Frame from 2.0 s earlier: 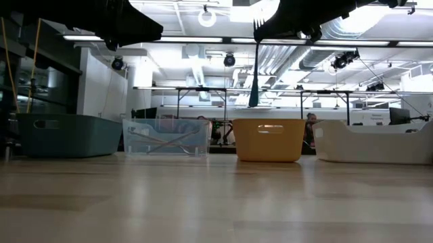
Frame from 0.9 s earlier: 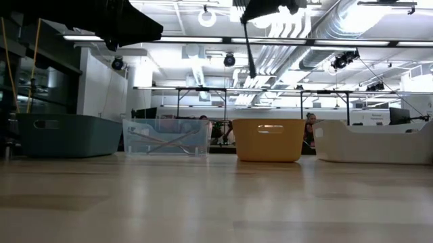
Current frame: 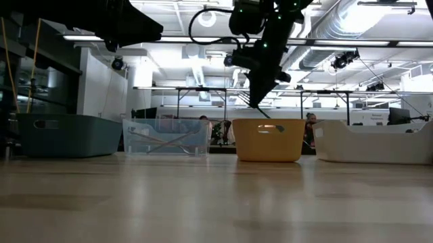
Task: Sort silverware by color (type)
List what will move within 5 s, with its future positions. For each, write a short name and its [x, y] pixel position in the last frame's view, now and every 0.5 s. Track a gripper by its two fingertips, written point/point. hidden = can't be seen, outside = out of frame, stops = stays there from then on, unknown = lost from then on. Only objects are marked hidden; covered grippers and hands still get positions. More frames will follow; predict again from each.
robot's left gripper: [161, 35]/[162, 29] [161, 35]/[162, 29] [161, 35]/[162, 29] [161, 35]/[162, 29] [161, 35]/[162, 29] [161, 34]/[162, 28] [152, 2]/outside outside outside outside outside
robot's right gripper: [253, 105]/[253, 105] [258, 108]/[262, 108] [284, 77]/[287, 78] [280, 63]/[281, 69] [242, 4]/[243, 11] [241, 11]/[243, 17] [241, 12]/[243, 18] [242, 14]/[243, 20] [242, 20]/[244, 26] [243, 25]/[245, 30] [244, 29]/[246, 34]

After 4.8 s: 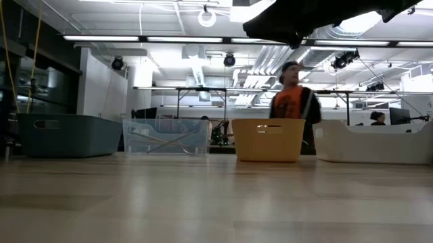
dark teal fork: hidden hidden hidden [104, 55] [183, 74] [194, 81] [205, 88] [213, 93] [217, 97] [230, 77] [242, 62]
robot's left gripper: outside outside outside [101, 60]/[100, 60] [185, 73]/[185, 73] [188, 77]/[188, 77] [204, 77]/[204, 77] [219, 90]/[219, 90] [220, 91]/[221, 91] [209, 85]/[213, 84] [161, 45]/[163, 40]
robot's right gripper: [244, 28]/[245, 34] [244, 29]/[246, 34] [244, 29]/[246, 34] [244, 29]/[246, 34] [244, 29]/[246, 34] [227, 41]/[231, 49] [215, 44]/[219, 52] [217, 60]/[222, 67] [220, 68]/[221, 69] [224, 62]/[224, 62] [248, 27]/[248, 27]

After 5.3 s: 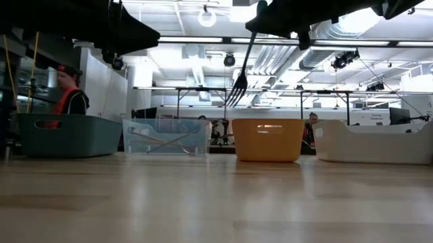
dark teal fork: [247, 58] [247, 58] [245, 48] [253, 88] [260, 110] [262, 113] [262, 121] hidden hidden hidden hidden
robot's right gripper: [247, 27]/[247, 27] [247, 26]/[247, 26] [241, 15]/[242, 15] [242, 71]/[242, 71] [242, 100]/[242, 100] [246, 103]/[247, 103] [249, 104]/[250, 104] [248, 104]/[255, 106] [278, 114]/[282, 112] [255, 22]/[257, 34] [260, 12]/[260, 24]

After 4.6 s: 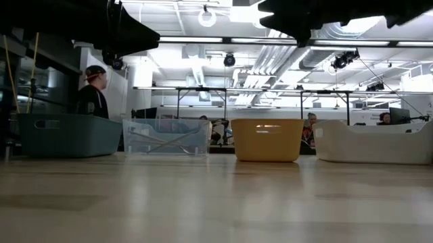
robot's left gripper: [158, 43]/[159, 37] [157, 44]/[159, 38] [158, 37]/[160, 32] [155, 34]/[156, 29] [125, 32]/[124, 27] [119, 29]/[116, 23] stops
robot's right gripper: [257, 11]/[257, 23] [260, 13]/[260, 25] [259, 17]/[259, 29] [259, 22]/[260, 33] [259, 26]/[260, 37] [259, 25]/[260, 36] [259, 21]/[260, 33] outside outside/[361, 20] outside outside

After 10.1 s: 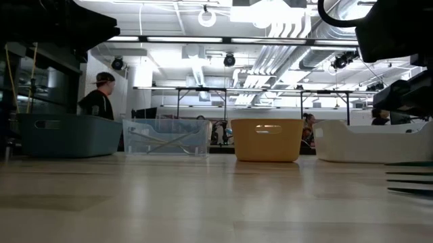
iridescent green fork: [426, 179] [425, 178] [423, 165] [398, 71] [316, 51] [240, 53] [236, 47] [235, 47] [236, 50] [237, 52] [238, 55]
robot's left gripper: [119, 30]/[116, 23] [119, 30]/[117, 23] [119, 30]/[117, 23] [119, 30]/[117, 23] [118, 23]/[115, 15] [117, 14]/[114, 6] [132, 34]/[129, 27] [135, 24]/[131, 16] [140, 17]/[135, 8] [143, 28]/[139, 21] [144, 28]/[139, 21]
robot's right gripper: outside outside outside [430, 74]/[430, 74] [249, 39]/[249, 39] [235, 6]/[235, 6] [233, 3]/[233, 3] [231, 8]/[231, 8] [231, 12]/[231, 12] stops

